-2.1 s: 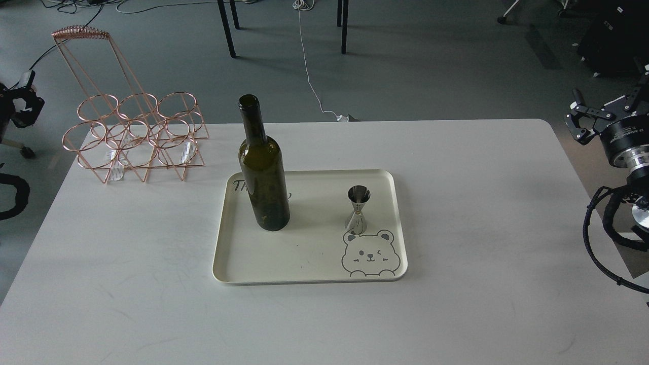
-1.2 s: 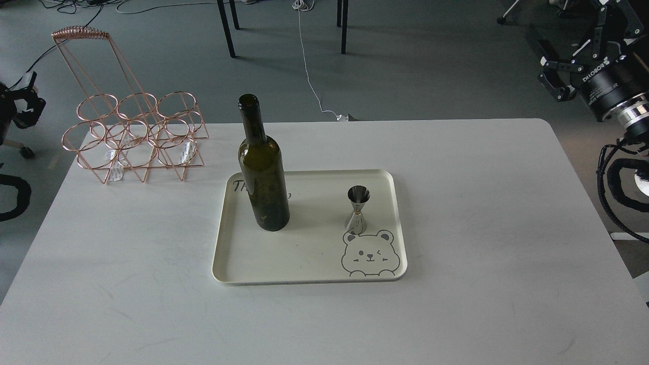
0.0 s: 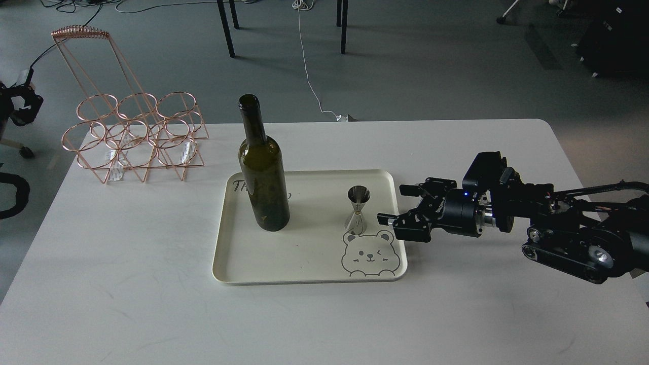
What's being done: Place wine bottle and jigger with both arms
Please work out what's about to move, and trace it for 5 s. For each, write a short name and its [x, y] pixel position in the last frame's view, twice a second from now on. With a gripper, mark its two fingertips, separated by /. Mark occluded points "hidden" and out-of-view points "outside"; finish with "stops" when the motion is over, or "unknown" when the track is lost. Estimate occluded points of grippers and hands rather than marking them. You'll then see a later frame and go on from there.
steel jigger: [357, 210] [357, 210] [358, 206] [368, 175] [449, 167] [522, 184] [514, 193] [511, 197] stops
robot's left gripper: outside/[22, 67] outside/[18, 65] outside/[15, 66] outside/[7, 64] outside/[4, 62] outside/[8, 60] outside/[8, 60] outside/[5, 58] outside/[4, 51] outside outside/[41, 1]
robot's right gripper: [381, 219]/[401, 193] [346, 218]/[360, 197] [352, 206]/[354, 202] [362, 176]/[364, 173] [481, 123]/[484, 121] [514, 181]/[519, 180] [505, 191]/[515, 189] [495, 196]/[519, 191] [504, 191]/[534, 184] [539, 70]/[573, 65] outside/[577, 18]

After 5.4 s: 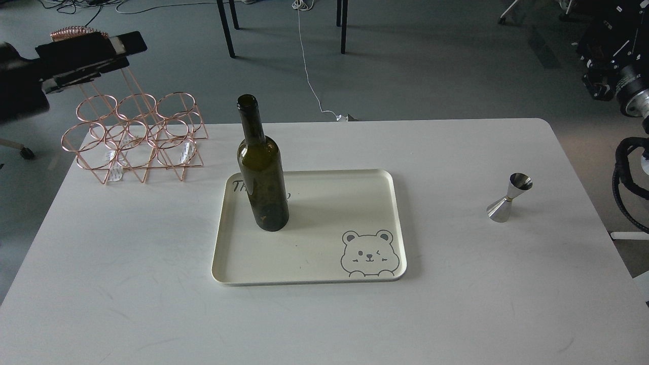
dark green wine bottle: [264, 171] [264, 171] [264, 171] [264, 171] [263, 171] [215, 100] [153, 68] [140, 66] [138, 65] [146, 80] [154, 95]
robot's left gripper: [131, 30]/[120, 54] [245, 139]/[219, 110] [278, 126]/[255, 106] [273, 125]/[261, 114] [263, 116]/[256, 110] [205, 29]/[197, 23] outside outside outside [120, 2]/[110, 0] [146, 31]/[137, 29]
robot's right gripper: outside/[590, 42] outside/[598, 42] outside/[597, 40] outside/[598, 39] outside/[600, 37] stops

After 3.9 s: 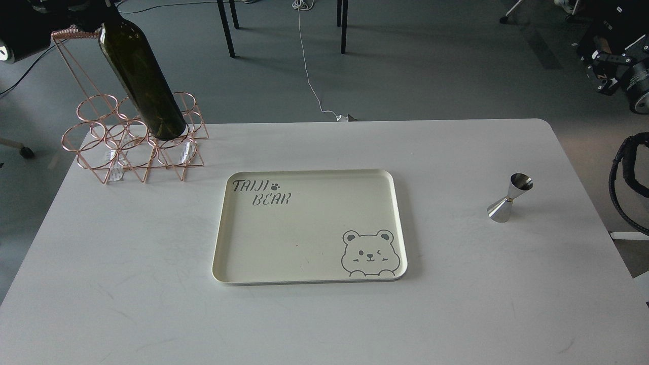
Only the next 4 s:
dark green wine bottle: [137, 63] [145, 78] [153, 93] [158, 106] [158, 112] stops
robot's left gripper: outside [119, 1]/outside [144, 27]/[135, 24] [152, 47]/[136, 43] [158, 48]/[124, 40] outside outside outside outside/[12, 117]
robot's right gripper: outside/[601, 34] outside/[601, 33] outside/[602, 34] outside/[603, 34] outside/[603, 34] outside/[607, 32] outside/[617, 36] outside/[638, 74] outside/[613, 109]

